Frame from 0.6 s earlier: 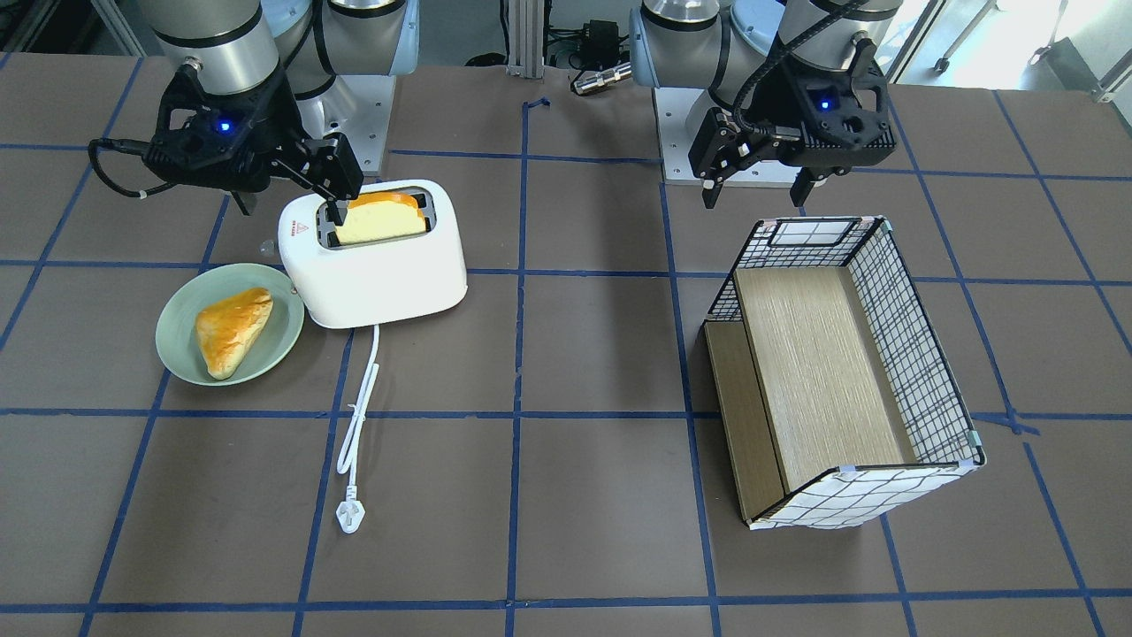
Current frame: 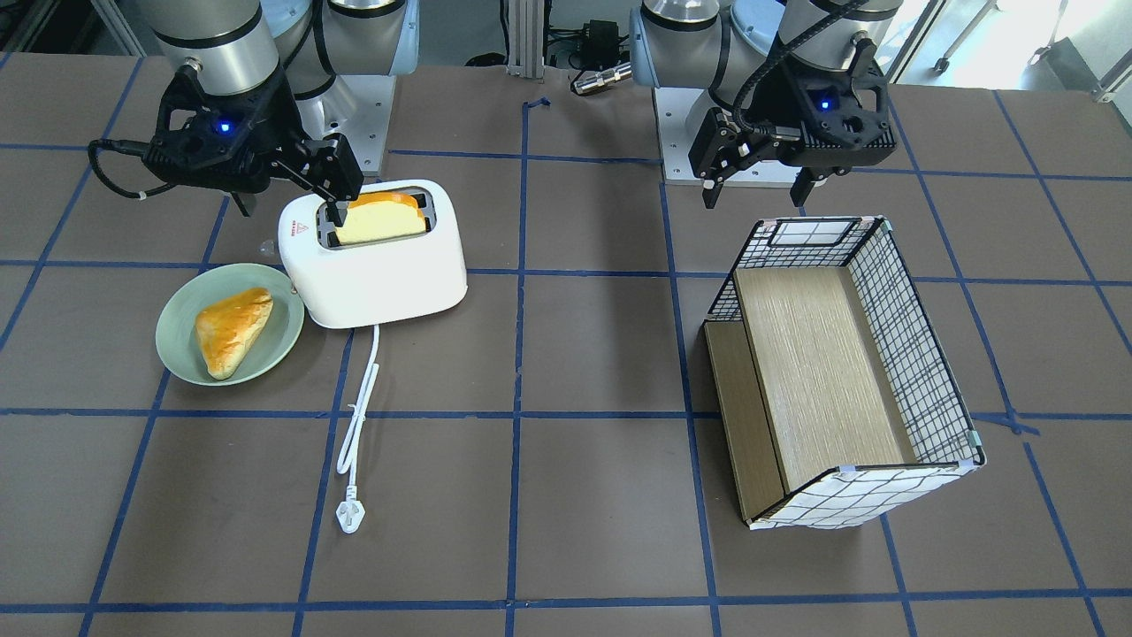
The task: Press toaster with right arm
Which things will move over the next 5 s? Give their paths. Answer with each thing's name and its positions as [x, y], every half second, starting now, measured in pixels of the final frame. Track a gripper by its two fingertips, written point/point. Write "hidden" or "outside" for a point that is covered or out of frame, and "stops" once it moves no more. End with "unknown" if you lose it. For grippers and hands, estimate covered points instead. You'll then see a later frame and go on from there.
robot's right gripper: [340, 221]/[257, 212] [339, 222]/[256, 212] [335, 223]/[252, 213] [331, 224]/[248, 213] [312, 227]/[230, 216] [308, 228]/[225, 217] [280, 231]/[199, 224] [213, 221]/[185, 220] [220, 226]/[219, 226] [250, 232]/[250, 232] [264, 241]/[264, 241]

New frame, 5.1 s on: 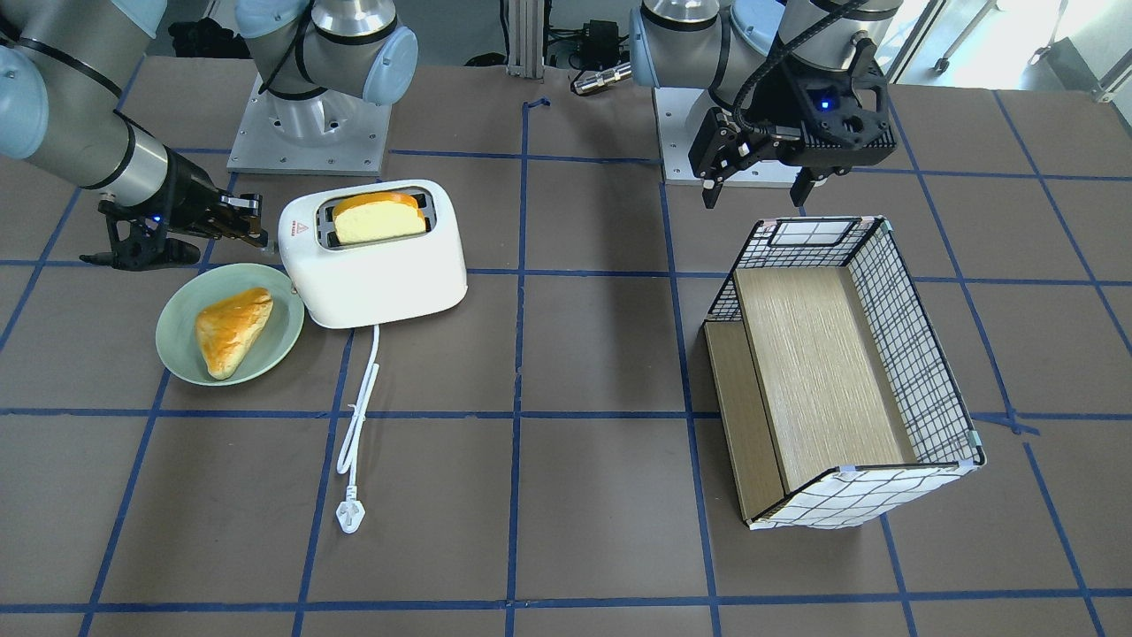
robot's right gripper: [266, 241]/[265, 241] [272, 238]/[271, 238] [275, 237]/[274, 237] [277, 242]/[276, 242] [277, 249]/[277, 249] [277, 253]/[276, 253] [278, 257]/[278, 258] [276, 258]/[276, 258] [252, 262]/[237, 264] [216, 245]/[148, 247] [198, 231]/[121, 223]

